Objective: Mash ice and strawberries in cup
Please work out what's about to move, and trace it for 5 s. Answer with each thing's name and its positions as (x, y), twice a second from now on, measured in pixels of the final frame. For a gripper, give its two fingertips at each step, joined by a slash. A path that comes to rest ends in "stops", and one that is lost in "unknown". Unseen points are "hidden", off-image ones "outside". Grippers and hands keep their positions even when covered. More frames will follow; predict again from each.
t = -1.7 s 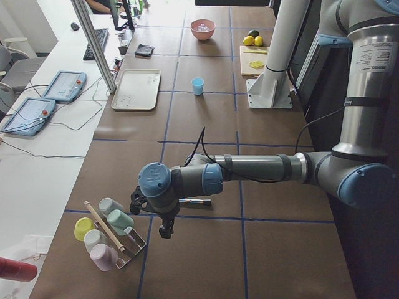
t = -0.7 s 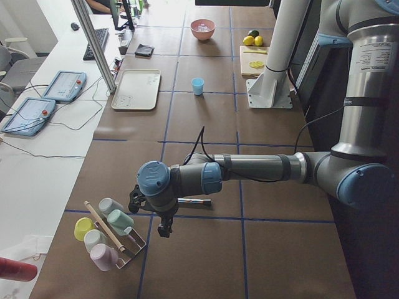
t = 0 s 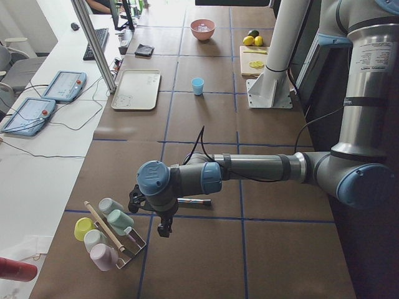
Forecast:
robot's right gripper: (199, 1)/outside (196, 0)/outside (194, 3)/outside (193, 9)/(193, 4) (195, 15)/(195, 10) (198, 18)/(200, 13) (203, 25)/(204, 20) (205, 29)/(206, 25) (205, 31)/(206, 27) stops

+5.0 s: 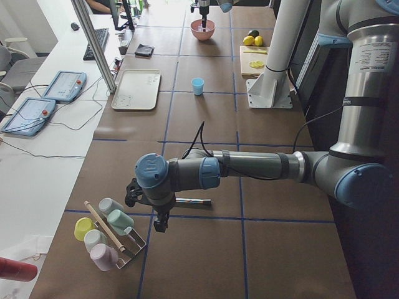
clear ice cube: (204, 29) (204, 29) (204, 28) (201, 23) (198, 25) (196, 40) (195, 56) (195, 72) (196, 76) stops
robot's left gripper: (166, 226)/(172, 202) (165, 225)/(172, 201) (165, 223)/(170, 199) (165, 221)/(170, 197) (164, 220)/(171, 196) (163, 218)/(170, 195) stops
robot's right gripper: (204, 32)/(205, 28) (205, 32)/(205, 28) (205, 30)/(205, 29) (205, 21)/(205, 20) (196, 24)/(197, 23) (198, 43)/(198, 41) (199, 66)/(200, 64) (195, 77)/(196, 74) stops

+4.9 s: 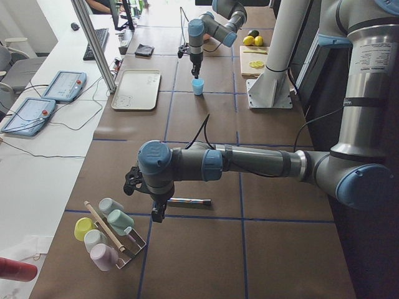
robot's left gripper: (162, 217)/(169, 194) (162, 217)/(169, 193) (162, 217)/(169, 193) (161, 216)/(168, 193) (161, 215)/(167, 192) (160, 213)/(167, 189) (160, 211)/(167, 188) stops
robot's right gripper: (196, 79)/(197, 77) (196, 80)/(198, 76) (195, 81)/(198, 74) (194, 80)/(198, 71) (190, 62)/(195, 55) (197, 36)/(199, 29) (200, 19)/(201, 13) (202, 19)/(202, 13) (202, 23)/(202, 17) (203, 25)/(202, 20) (202, 26)/(201, 22)

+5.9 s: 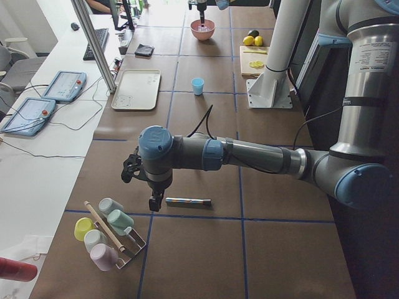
clear ice cube: (203, 28) (203, 28) (205, 25) (206, 25) (203, 38) (201, 50) (199, 62) (198, 70) (197, 78) stops
robot's right gripper: (203, 28)/(203, 23) (203, 28)/(203, 24) (203, 28)/(203, 25) (208, 22)/(207, 20) (204, 20)/(203, 18) (196, 39)/(196, 37) (199, 65)/(199, 63) (197, 77)/(198, 75) (196, 81)/(197, 79) stops

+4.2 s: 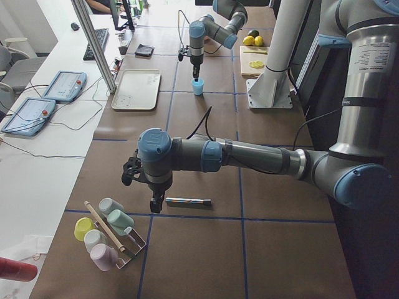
robot's right gripper: (196, 82)/(197, 79) (196, 82)/(197, 80) (196, 82)/(197, 79) (196, 84)/(198, 75) (195, 83)/(198, 73) (195, 62)/(197, 55) (199, 37)/(199, 30) (200, 24)/(200, 17) (199, 23)/(199, 16) (199, 27)/(199, 19) (199, 29)/(199, 21)

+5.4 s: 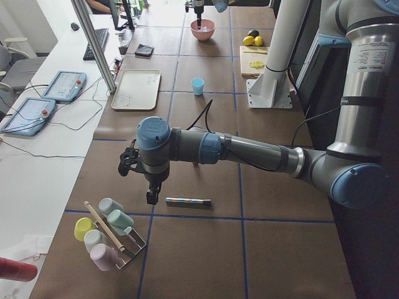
clear ice cube: (200, 29) (200, 29) (200, 28) (200, 25) (199, 20) (199, 41) (198, 62) (198, 74) (197, 78) hidden hidden
robot's left gripper: (156, 201)/(162, 178) (155, 201)/(162, 178) (155, 200)/(162, 177) (155, 199)/(162, 176) (155, 199)/(162, 176) (156, 196)/(163, 174) (158, 192)/(166, 172) stops
robot's right gripper: (200, 30)/(200, 23) (200, 30)/(200, 25) (200, 30)/(200, 27) (201, 24)/(201, 22) (199, 21)/(199, 19) (199, 46)/(200, 45) (199, 67)/(200, 65) (197, 77)/(197, 75) (197, 79)/(197, 77) stops

